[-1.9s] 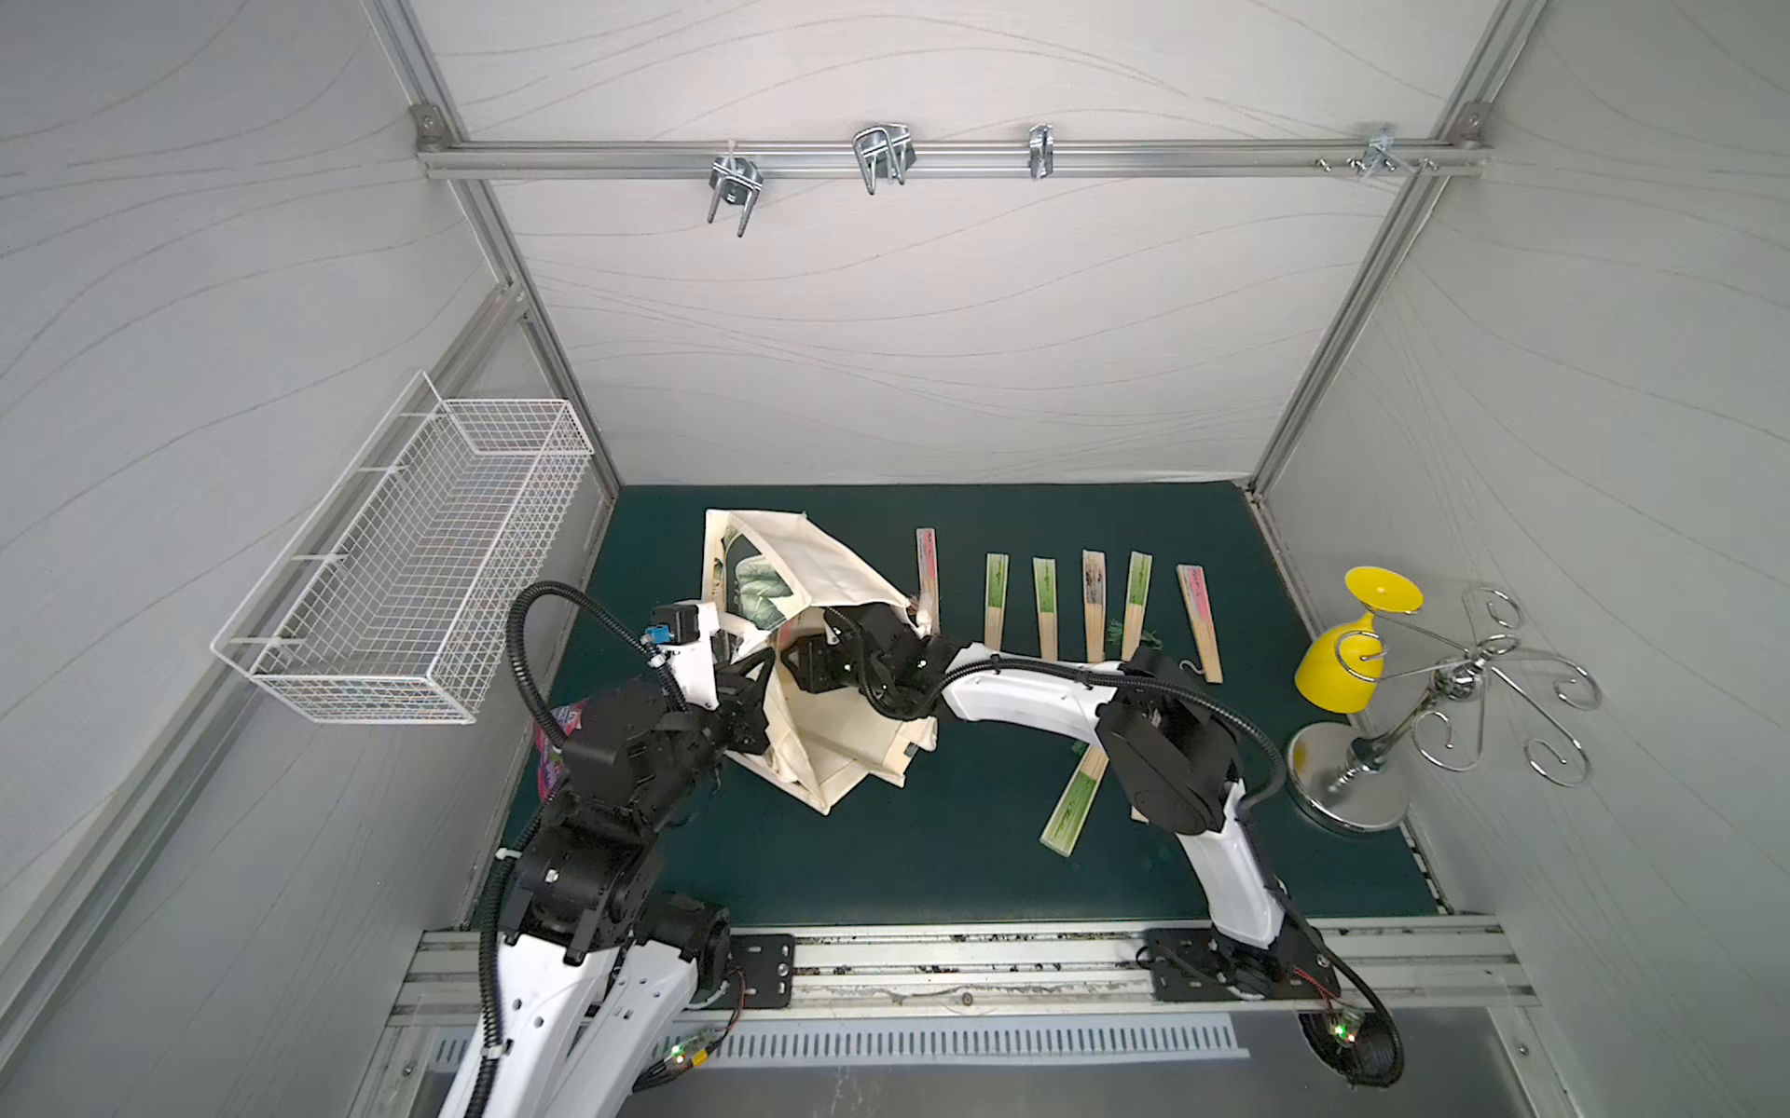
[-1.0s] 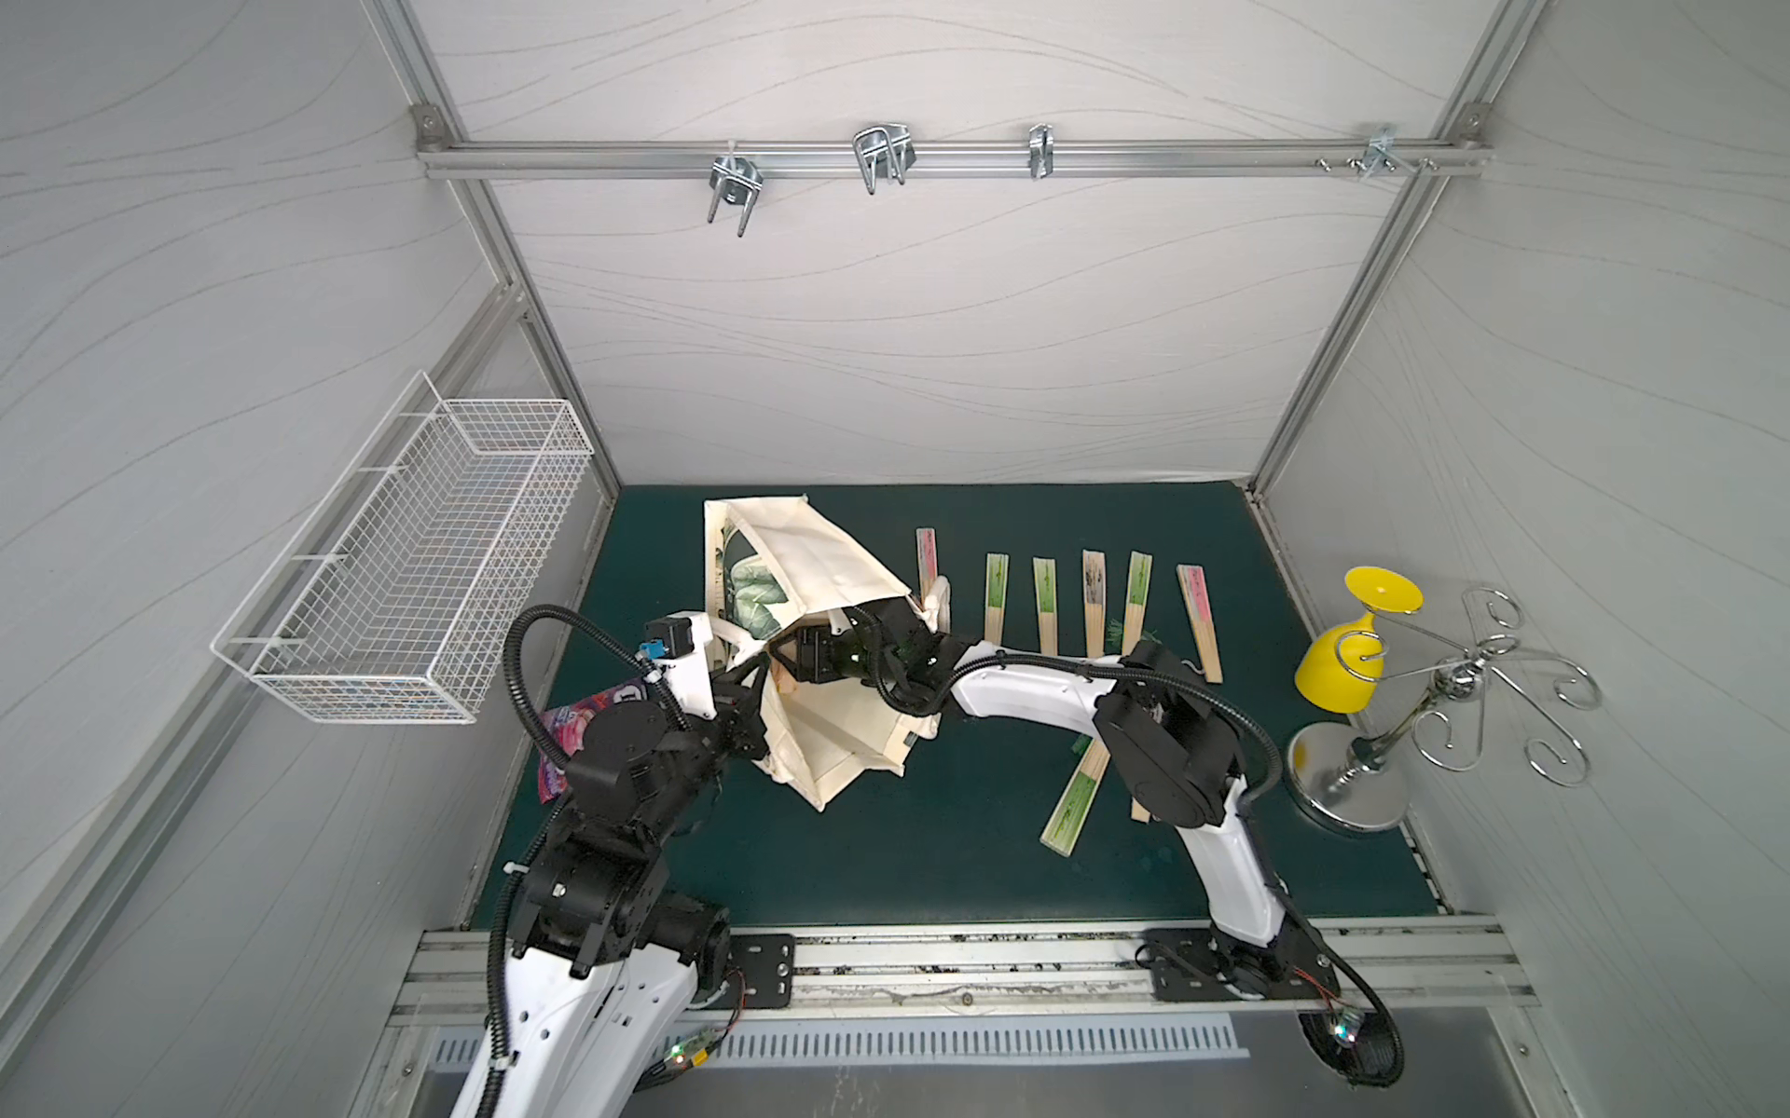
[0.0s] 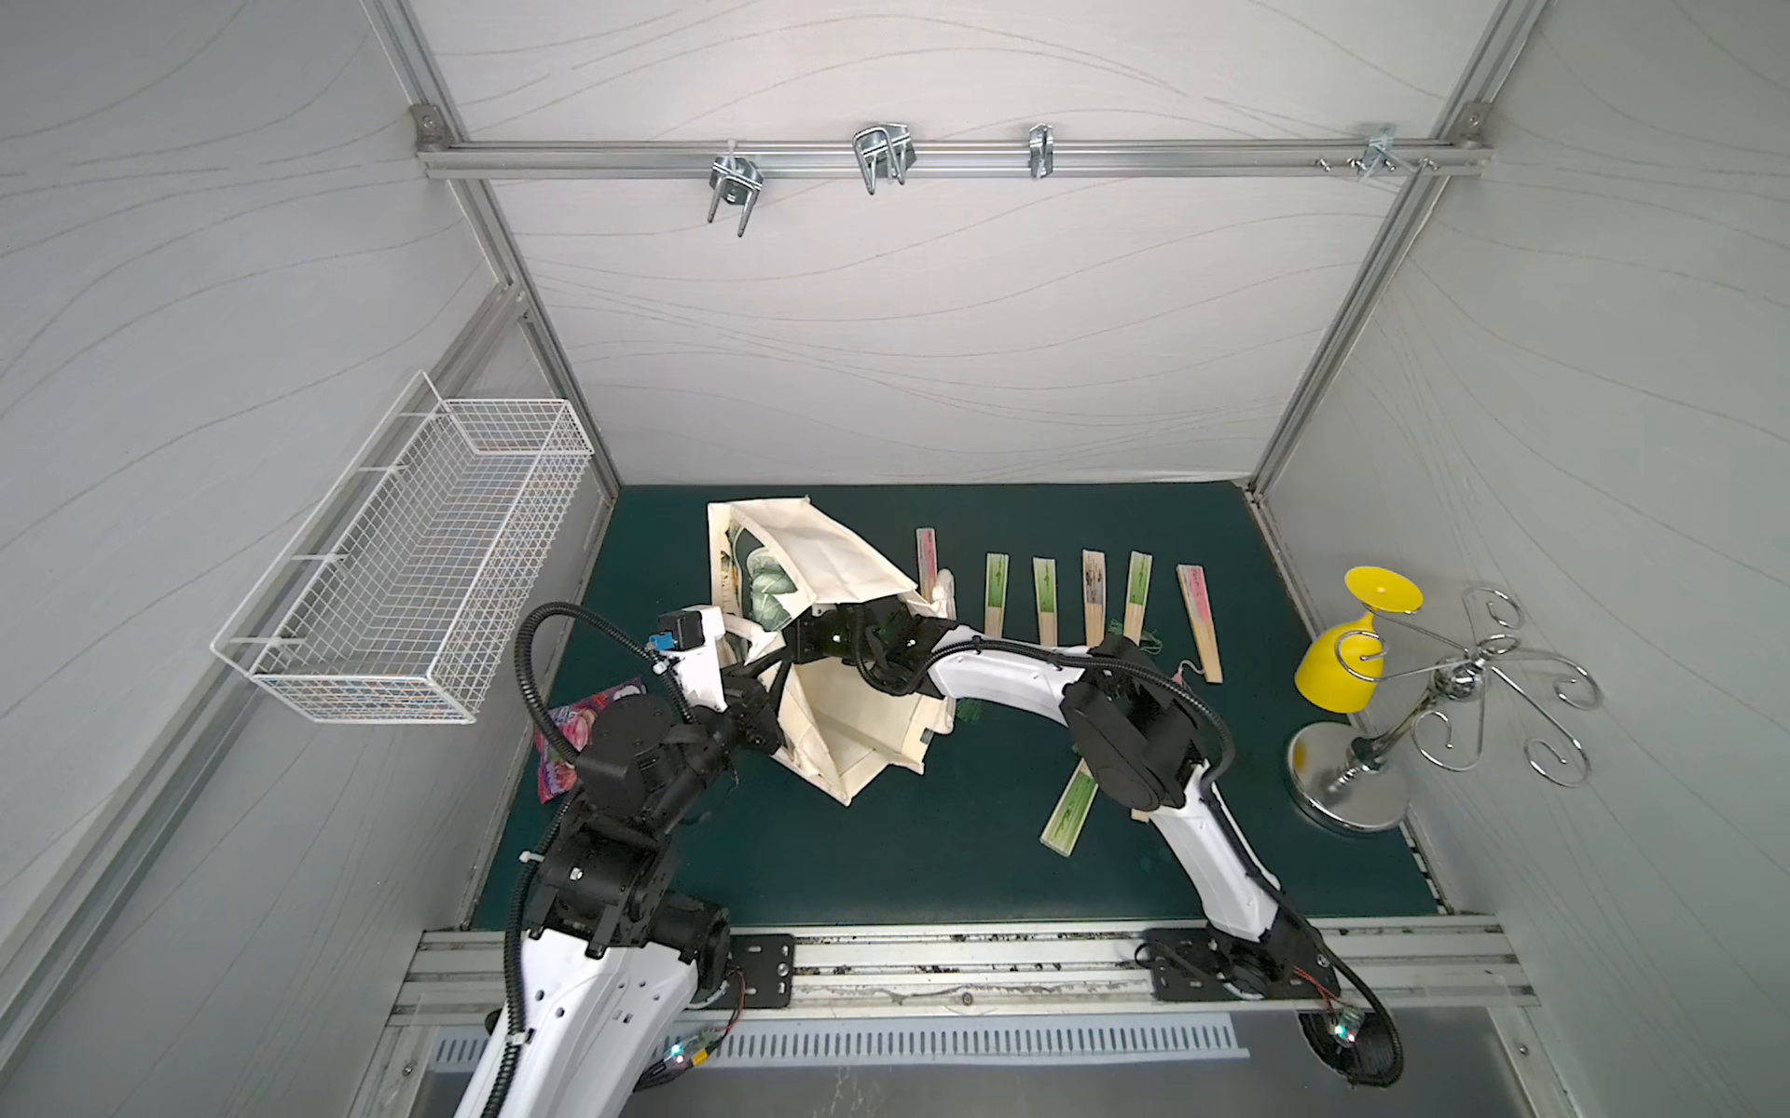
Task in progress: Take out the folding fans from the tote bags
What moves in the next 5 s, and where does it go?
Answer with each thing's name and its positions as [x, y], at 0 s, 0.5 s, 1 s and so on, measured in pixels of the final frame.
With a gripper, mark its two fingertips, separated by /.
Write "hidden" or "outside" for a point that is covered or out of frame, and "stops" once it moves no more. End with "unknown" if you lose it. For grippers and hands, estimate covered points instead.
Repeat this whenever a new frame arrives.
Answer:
pink folding fan: hidden hidden [808, 637] [818, 637] [800, 630] [841, 617] [960, 579] [1048, 593] [1044, 652] [1026, 691] [1007, 730]
pale patterned folding fan: hidden hidden hidden hidden hidden [769, 646] [759, 634] [751, 623] [755, 617] [763, 612] [771, 607]
left gripper: [786, 651]/[780, 665] [782, 654]/[777, 668] [779, 652]/[773, 666] [768, 644]/[763, 658] [745, 633]/[746, 647] [736, 629]/[742, 643] [736, 621]/[743, 633] [737, 609]/[745, 620] [743, 602]/[751, 614] [750, 600]/[758, 612] [757, 598]/[765, 610]
right gripper: [775, 632]/[780, 648] [787, 641]/[792, 652] [790, 634]/[796, 645] [803, 634]/[809, 645] [791, 647]/[799, 658] [828, 639]/[836, 650] [936, 599]/[943, 612] [1019, 608]/[1026, 622] [1020, 662]/[1028, 675] [1006, 699]/[1014, 711] [992, 736]/[1000, 747]

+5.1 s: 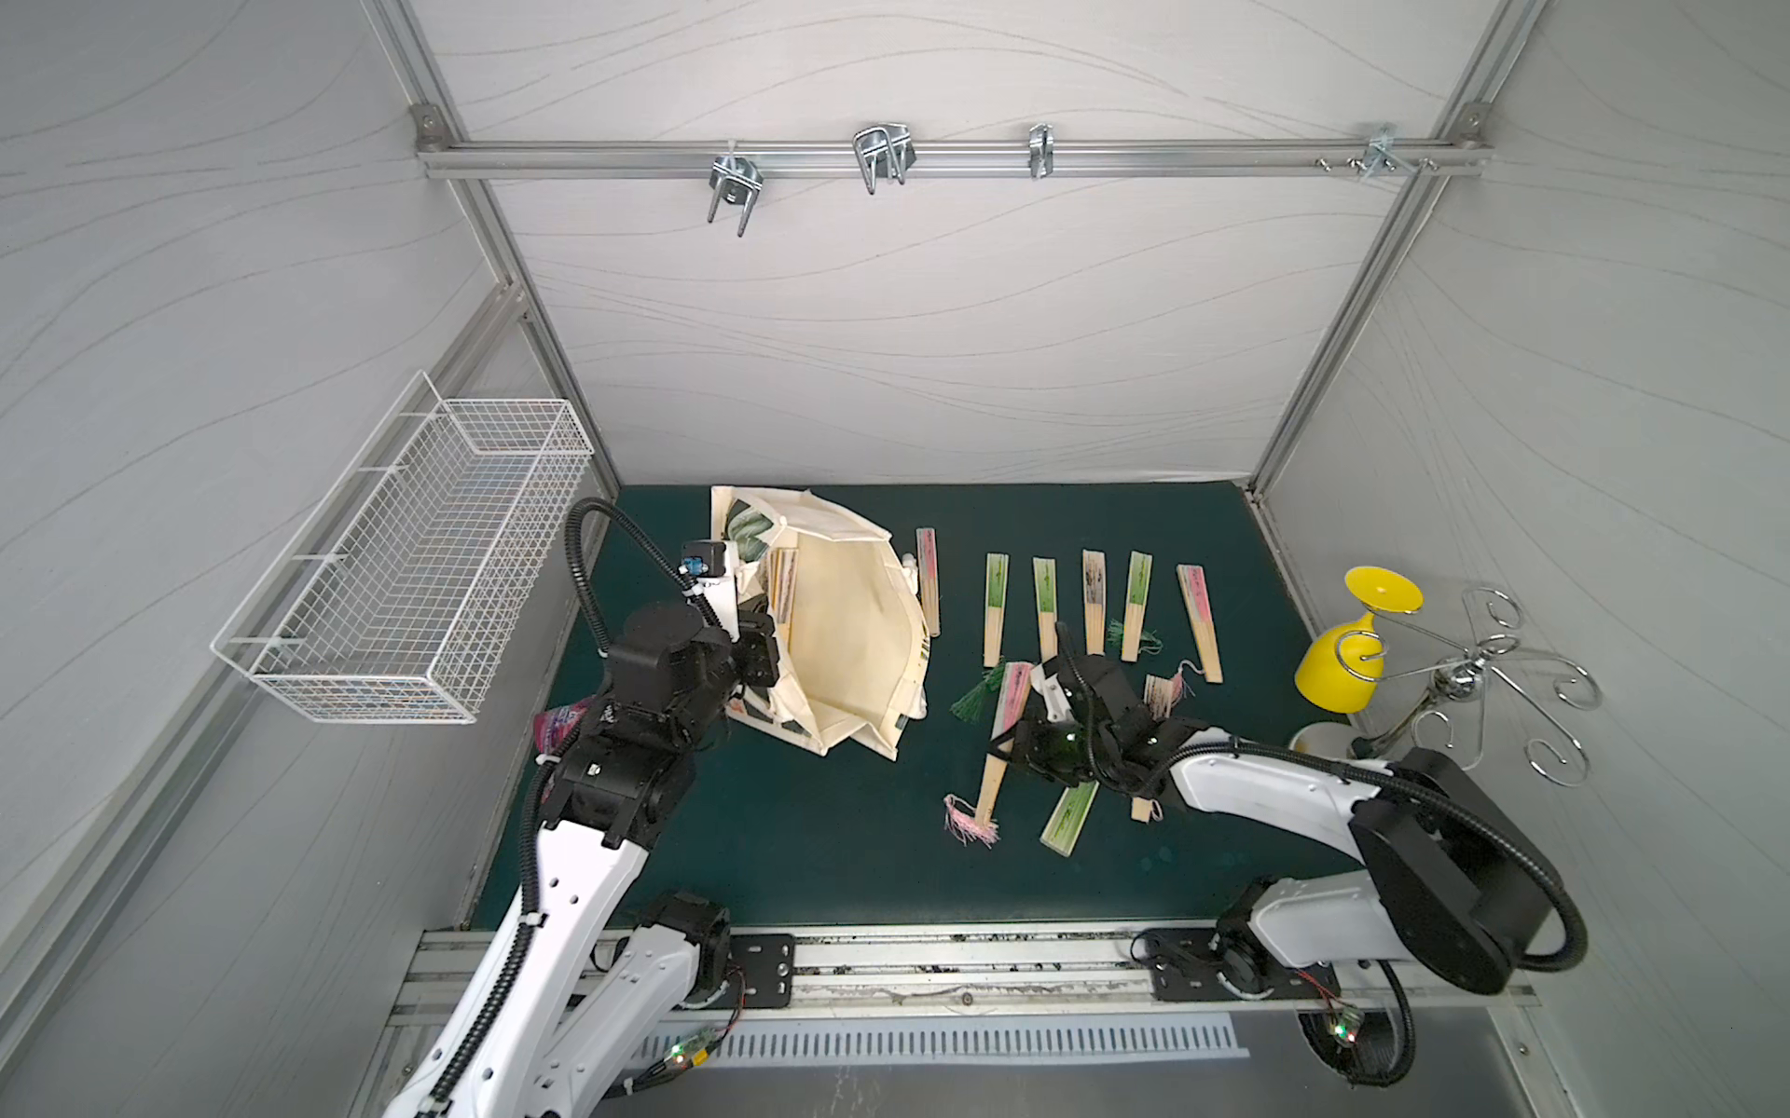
left gripper: [758, 598]/[766, 609] [760, 598]/[768, 609] [763, 598]/[769, 609] [766, 598]/[772, 609] [771, 600]/[775, 613] [780, 607]/[780, 620] [794, 629]/[789, 643] [797, 629]/[791, 643] [790, 627]/[785, 641] [789, 635]/[783, 649] [791, 641]/[785, 655]
right gripper: [990, 741]/[998, 752] [1002, 744]/[1009, 757] [1013, 715]/[1019, 732] [917, 681]/[933, 708] [851, 686]/[871, 714] [808, 690]/[831, 718] [811, 657]/[828, 685] [797, 643]/[809, 675] [783, 609]/[794, 642] [794, 626]/[807, 655] [801, 635]/[813, 658]

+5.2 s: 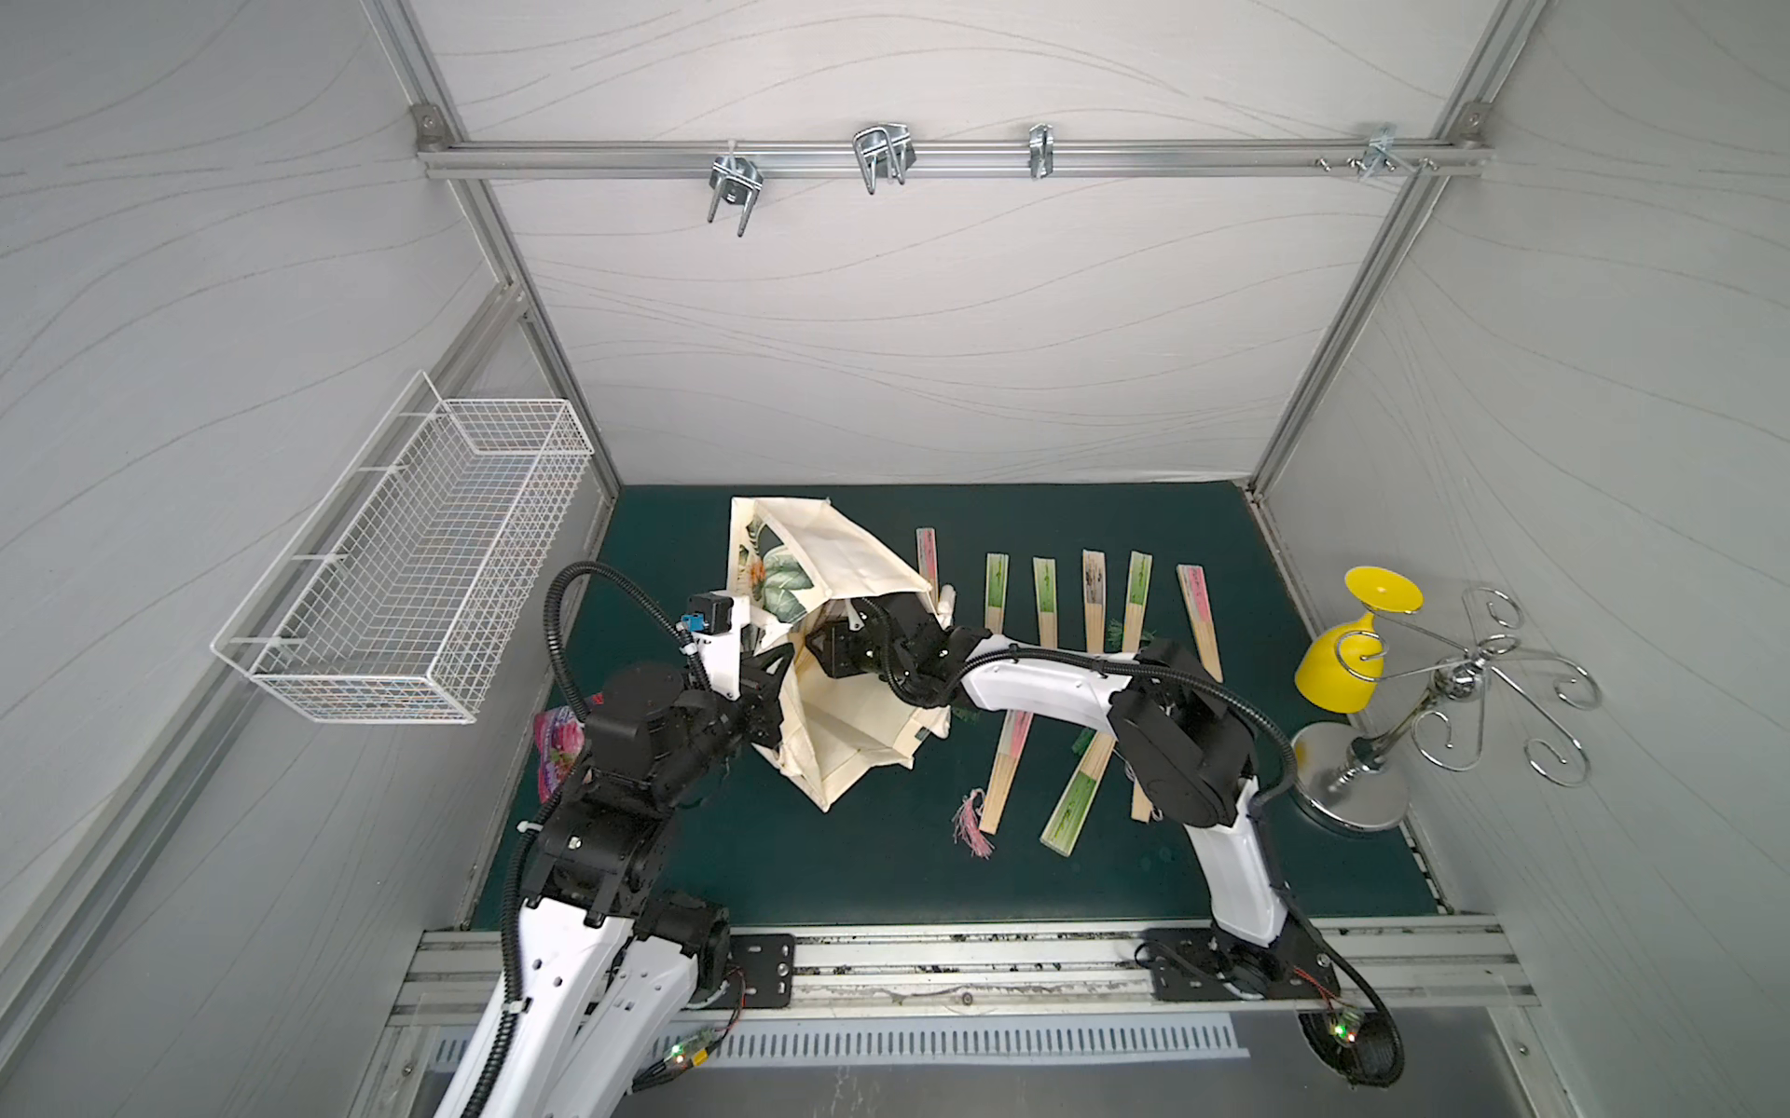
pale patterned folding fan: hidden hidden hidden [820, 624] [840, 607] [939, 566] [1044, 562] [976, 683] [902, 743] [919, 737] [929, 735]
left gripper: [792, 643]/[786, 657] [792, 640]/[786, 654] [791, 635]/[785, 649] [784, 627]/[780, 641] [766, 620]/[766, 634] stops
right gripper: [803, 637]/[814, 657] [789, 623]/[797, 640] [790, 622]/[798, 633] [802, 626]/[810, 637] [813, 619]/[822, 630] [909, 581]/[920, 593] [1021, 570]/[1031, 584] [963, 676]/[972, 690] [899, 713]/[910, 724] [912, 711]/[925, 722] [934, 702]/[948, 721]

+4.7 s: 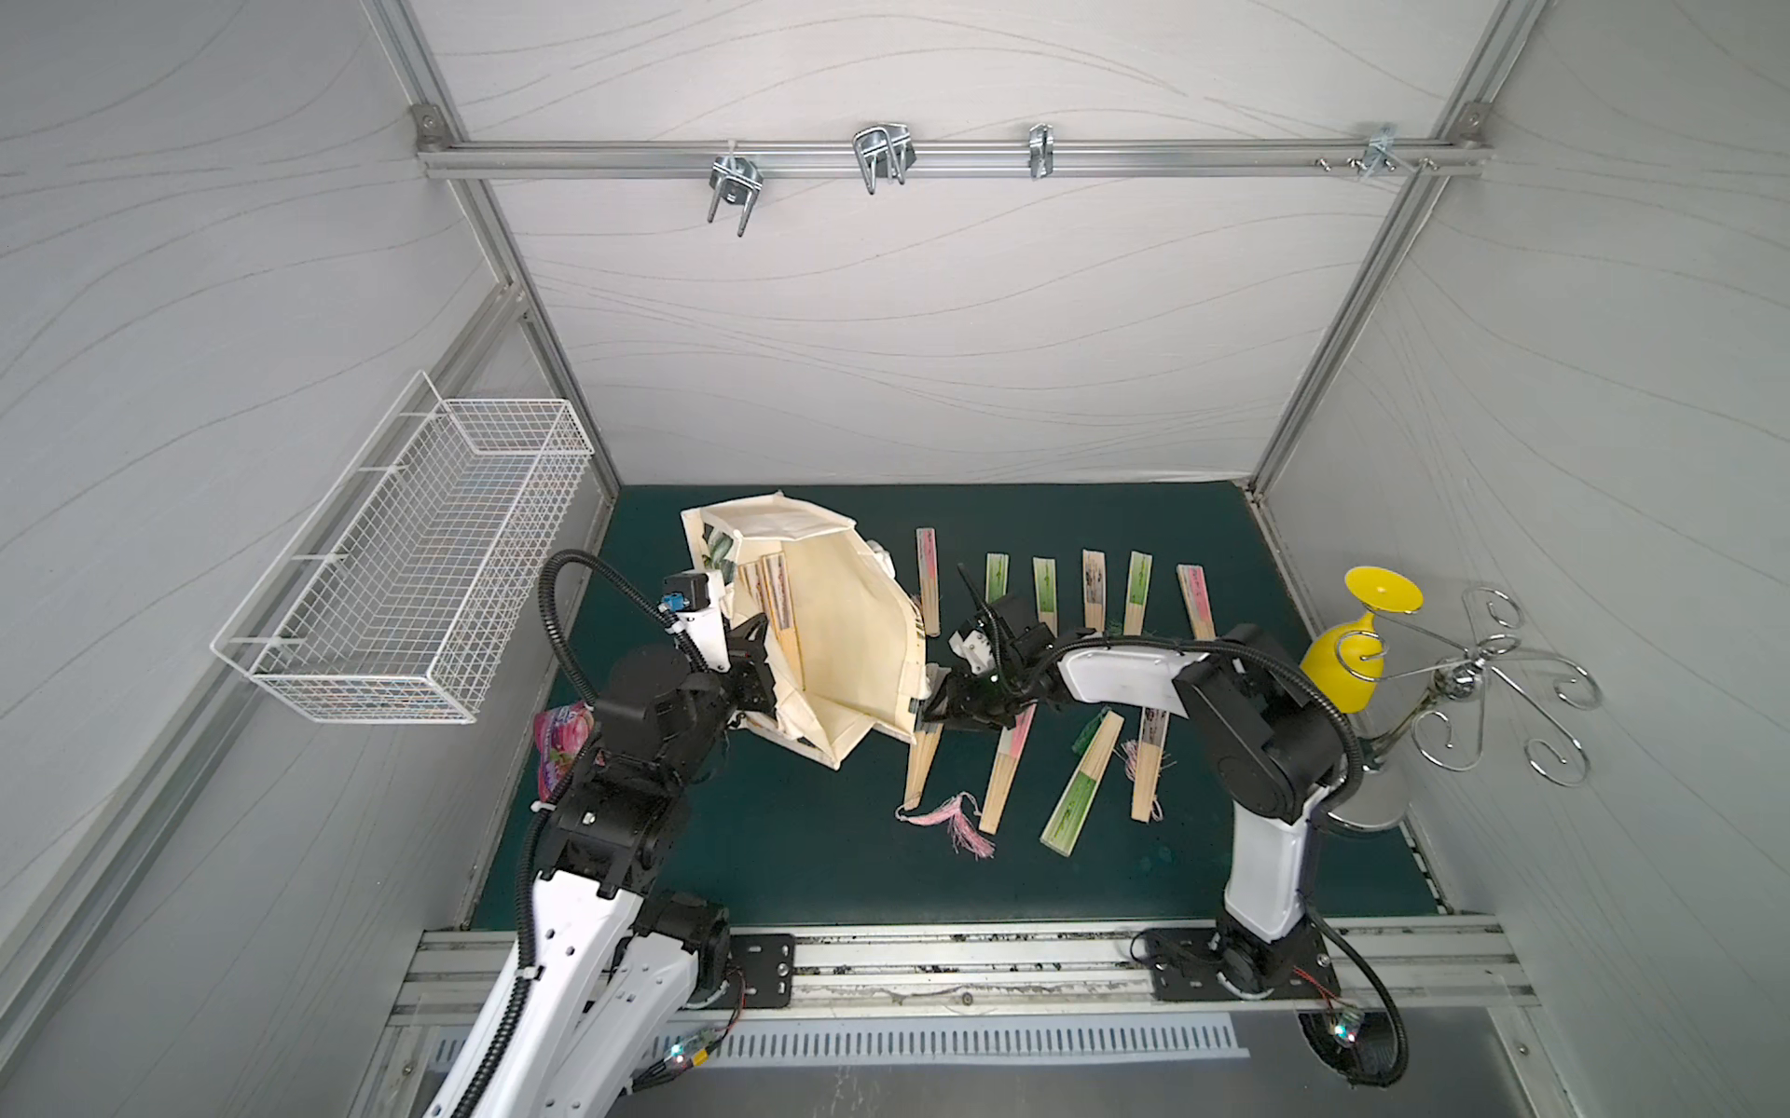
cream canvas tote bag: [808, 626] [809, 626] [820, 629] [834, 634] [837, 637] [838, 648] [839, 660] [829, 658] [816, 651] [800, 637] [805, 641]
left gripper: [764, 615]/[764, 629] [765, 615]/[765, 629] [774, 617]/[773, 631] [791, 620]/[787, 634] [799, 621]/[794, 635] [797, 641]/[791, 654] [794, 660]/[789, 674] [798, 658]/[792, 672] [795, 654]/[790, 668] [783, 646]/[780, 660] [784, 661]/[781, 675]
right gripper: [917, 710]/[931, 721] [929, 698]/[943, 719] [936, 681]/[950, 706] [934, 694]/[954, 725] [878, 752]/[907, 788] [846, 727]/[870, 759] [814, 702]/[833, 730] [803, 679]/[819, 709] [786, 654]/[798, 685] [758, 626]/[766, 657] [766, 638]/[777, 668]

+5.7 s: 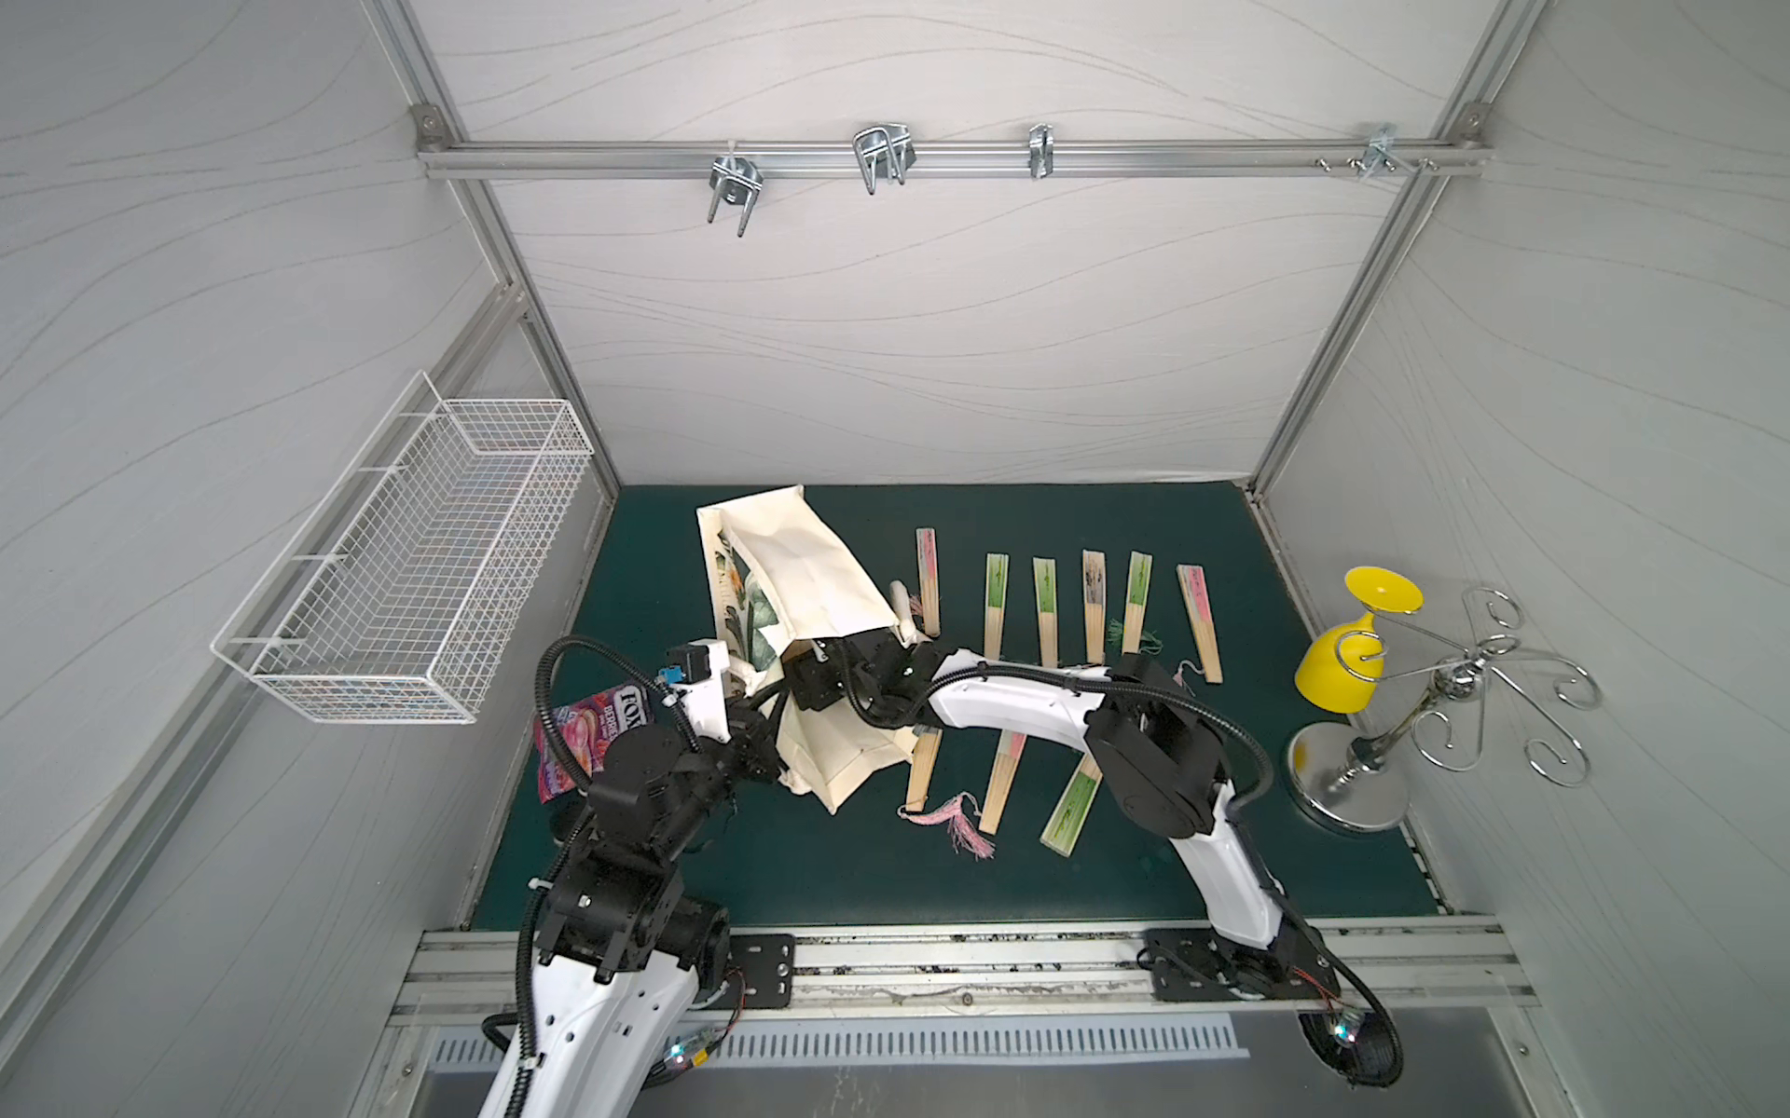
cream canvas tote bag: [811, 646] [795, 636] [814, 637] [838, 648] [834, 646] [838, 646] [848, 643] [850, 639] [847, 634] stops
right gripper: [778, 654]/[792, 685] [754, 634]/[764, 665] [766, 625]/[776, 656] [800, 637]/[812, 666] [779, 649]/[795, 675] [781, 658]/[800, 683] [801, 653]/[818, 683] [820, 644]/[834, 675] [821, 635]/[834, 666] stops

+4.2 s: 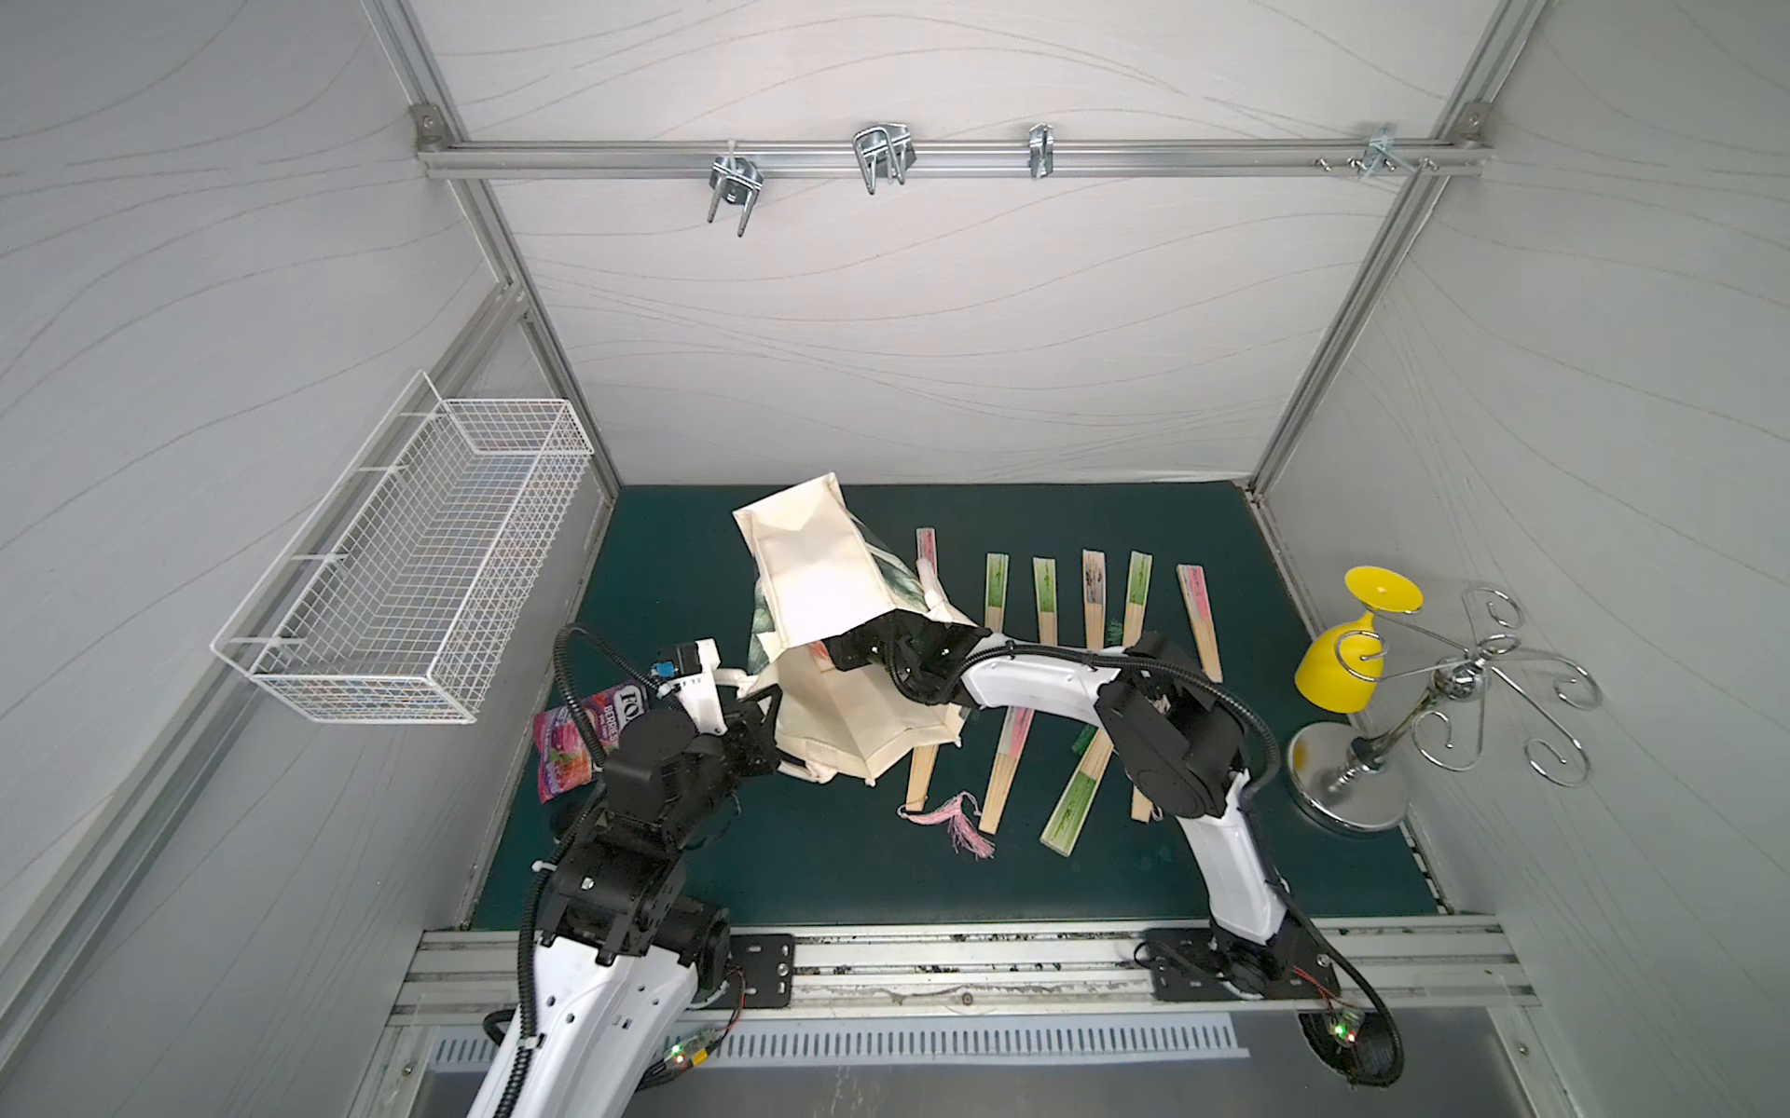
cream canvas tote bag: [845, 632] [839, 632] [836, 632] [838, 637] [833, 639] [820, 637] stops
tan bamboo folding fan: [811, 618] [803, 620] [799, 622] [805, 630] [806, 637] [799, 641] [793, 643] [788, 646] [788, 647] [798, 641] [804, 643]
right gripper: [817, 632]/[831, 662] [811, 629]/[825, 660] [806, 627]/[820, 660] [811, 629]/[825, 663] [808, 639]/[825, 671] [795, 646]/[814, 677] [782, 637]/[800, 664] [769, 633]/[786, 657] [763, 649]/[779, 667] [786, 648]/[797, 662] [797, 649]/[808, 661]

